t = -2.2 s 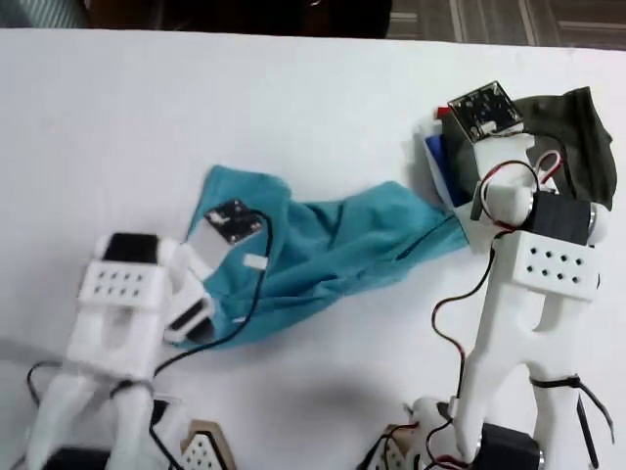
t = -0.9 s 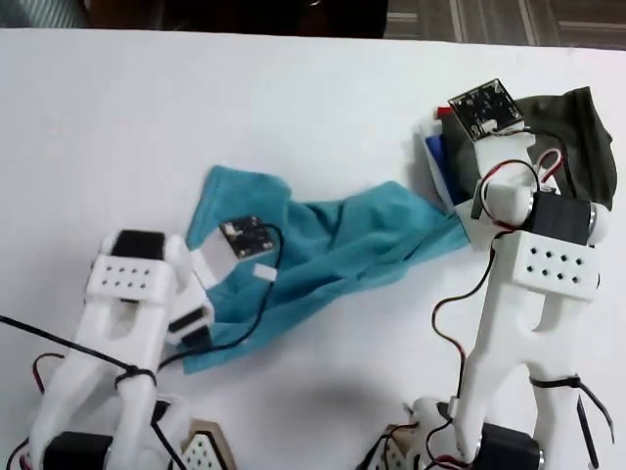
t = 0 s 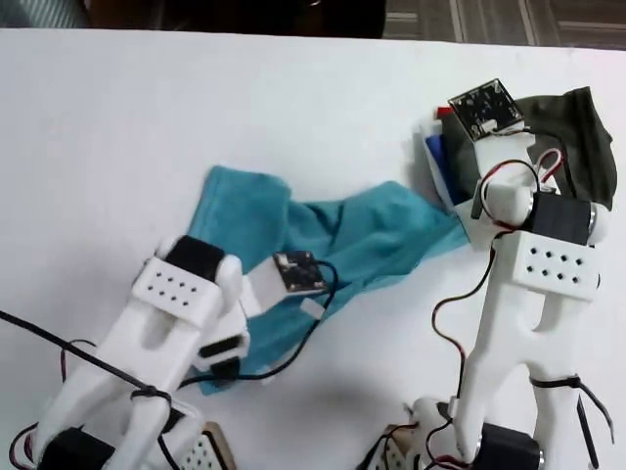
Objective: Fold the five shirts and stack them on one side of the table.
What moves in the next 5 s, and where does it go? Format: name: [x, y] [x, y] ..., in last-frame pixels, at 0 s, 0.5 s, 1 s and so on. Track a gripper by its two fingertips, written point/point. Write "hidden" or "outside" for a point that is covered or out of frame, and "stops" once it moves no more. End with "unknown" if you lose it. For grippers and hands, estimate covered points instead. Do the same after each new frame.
teal T-shirt: [295, 259] [297, 258] [302, 254] [304, 251] [303, 255] [303, 252] [303, 251] [305, 247] [307, 242] [320, 211] [328, 203]
left gripper: [228, 370]/[219, 362] [234, 370]/[225, 362] [238, 358]/[228, 351] [253, 335]/[242, 328] [252, 364]/[242, 356] [267, 382]/[257, 374] [262, 382]/[252, 372] [258, 352]/[248, 343] [257, 315]/[246, 307] [180, 217]/[171, 209] [112, 227]/[105, 218]
right gripper: [474, 230]/[484, 226] [471, 214]/[480, 211] [457, 190]/[466, 186] [452, 185]/[462, 181] [452, 185]/[462, 181] [452, 185]/[462, 181] [452, 187]/[462, 184] [453, 188]/[463, 184] [454, 188]/[464, 184] [473, 124]/[485, 118] [524, 116]/[539, 112]

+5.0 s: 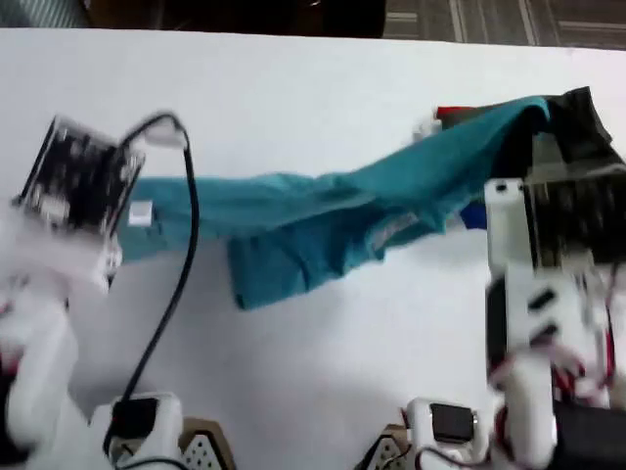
teal T-shirt: [328, 203] [331, 233] [334, 263] [337, 294] [314, 264] [291, 235] [279, 226] [281, 241] [284, 257] [284, 270] [284, 276]
left gripper: [112, 227]/[105, 218] [79, 231]/[82, 227] [45, 234]/[58, 236] [12, 238]/[35, 245] [54, 200]/[65, 203] [96, 163]/[94, 161] [138, 151]/[128, 148] [142, 183]/[132, 180] [142, 208]/[133, 203] [145, 253]/[135, 248] [155, 301]/[145, 296]
right gripper: [524, 116]/[539, 112] [556, 165]/[568, 161] [587, 215]/[596, 210] [618, 264]/[624, 258] [534, 185]/[542, 179] [450, 105]/[459, 100] [390, 84]/[400, 80] [379, 123]/[389, 119] [384, 154]/[394, 150] [399, 218]/[409, 214] [404, 295]/[414, 291]

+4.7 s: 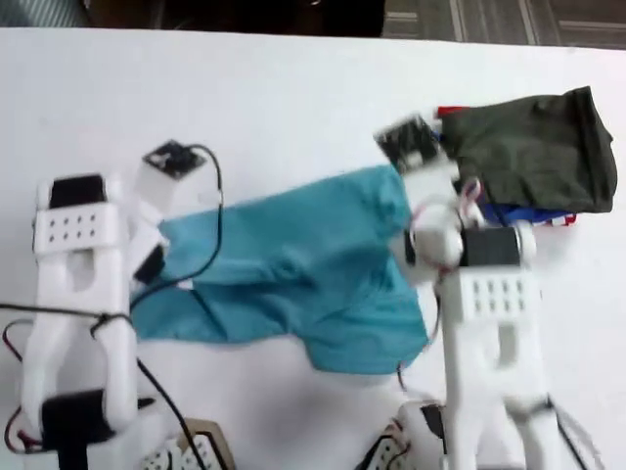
teal T-shirt: [284, 274] [284, 277] [282, 278] [280, 279] [278, 278] [276, 270] [274, 263] stops
left gripper: [149, 280]/[139, 275] [158, 315]/[149, 309] [168, 297]/[154, 291] [177, 280]/[159, 272] [180, 261]/[160, 254] [159, 241]/[145, 235] [144, 230]/[134, 225] [151, 262]/[141, 256] [159, 293]/[147, 286] [161, 306]/[150, 299] [161, 306]/[150, 300]
right gripper: [402, 257]/[412, 253] [406, 321]/[416, 317] [393, 291]/[407, 286] [379, 262]/[399, 255] [370, 235]/[392, 228] [375, 221]/[390, 216] [377, 221]/[387, 216] [362, 271]/[377, 262] [348, 321]/[366, 308] [343, 340]/[360, 327] [344, 339]/[358, 329]

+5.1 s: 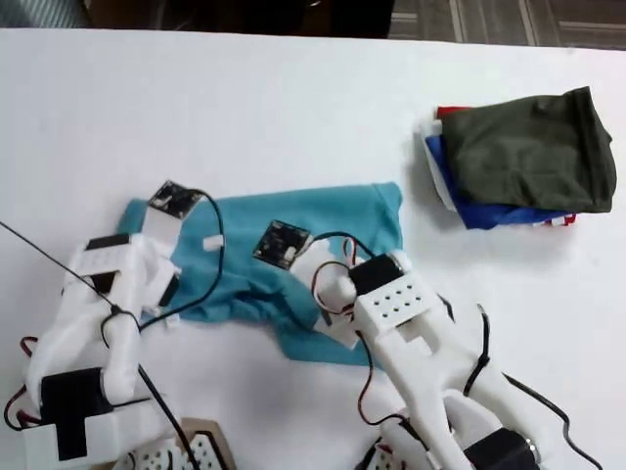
right gripper: [344, 339]/[357, 329] [344, 340]/[360, 328] [343, 343]/[362, 328] [341, 355]/[357, 341] [337, 342]/[346, 335] [336, 321]/[344, 315] [335, 323]/[343, 316] [333, 333]/[344, 323] [333, 347]/[349, 332] [329, 342]/[348, 325] [327, 340]/[346, 324]

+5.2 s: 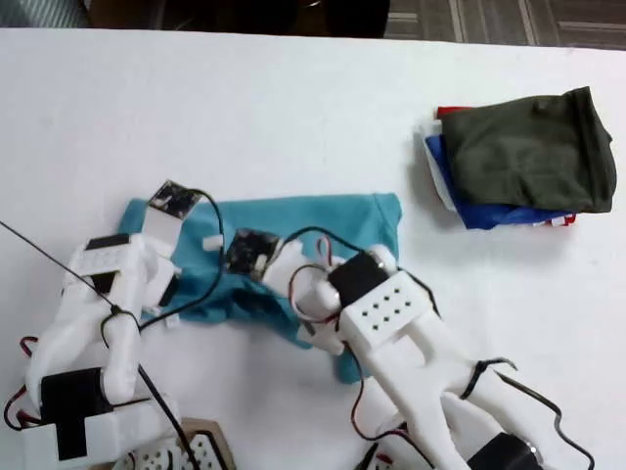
teal T-shirt: [271, 269] [271, 270] [271, 270] [271, 270] [271, 270] [271, 270] [263, 259] [256, 251] stops
right gripper: [327, 343]/[345, 326] [333, 350]/[350, 334] [338, 357]/[355, 343] [335, 363]/[350, 347] [324, 352]/[332, 344] [327, 353]/[335, 346] [316, 285]/[324, 279] [309, 232]/[317, 227] [316, 243]/[325, 238] [323, 254]/[333, 248] [331, 260]/[341, 255]

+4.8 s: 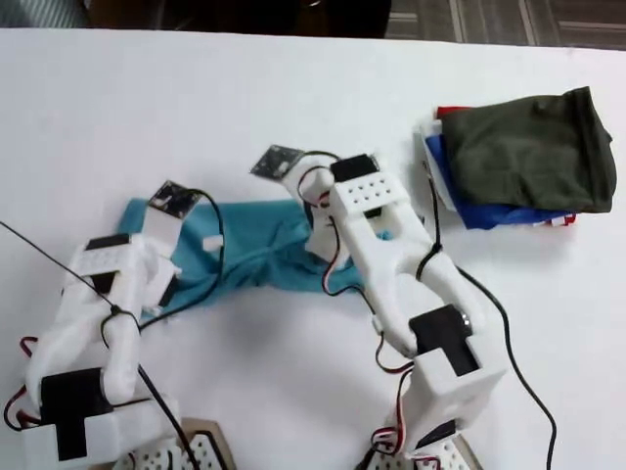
left gripper: [161, 306]/[150, 300] [161, 306]/[150, 300] [161, 306]/[150, 300] [161, 306]/[150, 300] [161, 306]/[150, 300] [161, 306]/[150, 300] [161, 306]/[150, 300] [161, 306]/[150, 300] [161, 306]/[150, 300] [161, 306]/[150, 300] [142, 279]/[127, 275]
right gripper: [328, 260]/[337, 255] [335, 260]/[345, 255] [343, 260]/[353, 255] [351, 260]/[361, 256] [328, 235]/[338, 229] [310, 235]/[320, 229] [296, 252]/[306, 246] [297, 232]/[307, 226] [355, 262]/[365, 258] [378, 277]/[387, 272] [416, 297]/[426, 293]

